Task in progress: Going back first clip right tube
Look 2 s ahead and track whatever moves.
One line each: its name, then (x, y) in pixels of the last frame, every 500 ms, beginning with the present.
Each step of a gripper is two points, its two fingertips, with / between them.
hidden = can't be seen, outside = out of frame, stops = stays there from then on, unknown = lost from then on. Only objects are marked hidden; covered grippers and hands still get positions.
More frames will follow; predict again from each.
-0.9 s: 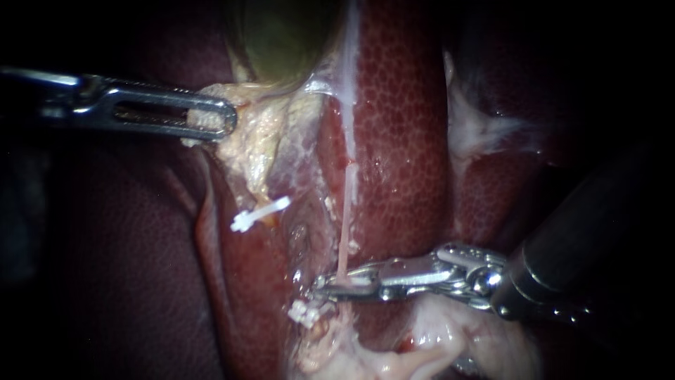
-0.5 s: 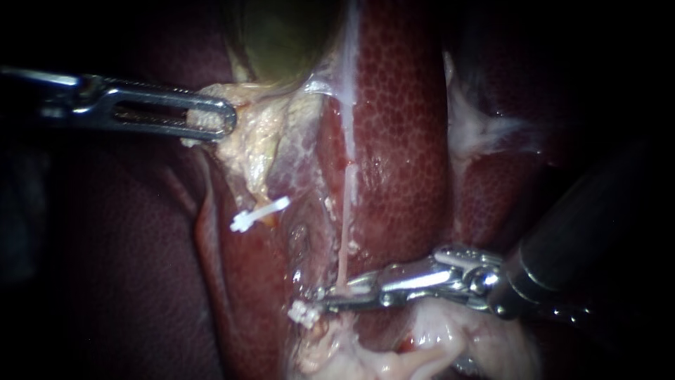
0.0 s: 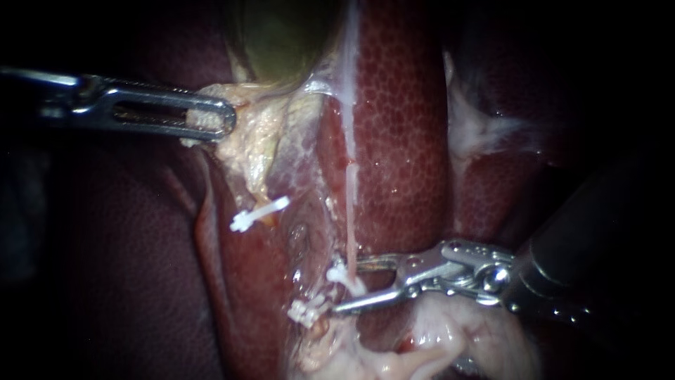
gallbladder neck with pale tissue: (252, 132) (252, 132) (254, 133) (268, 141) (287, 151)
white surgical clip: (258, 214) (258, 214) (261, 215) (280, 219) (306, 221)
left gripper: (235, 119)/(232, 126) (235, 119)/(232, 126) (239, 120)/(235, 126) (259, 126)/(256, 133) (287, 138)/(284, 145)
right gripper: (339, 264)/(334, 309) (365, 243)/(370, 294) (396, 197)/(400, 258) (406, 183)/(411, 250) (406, 185)/(411, 251)

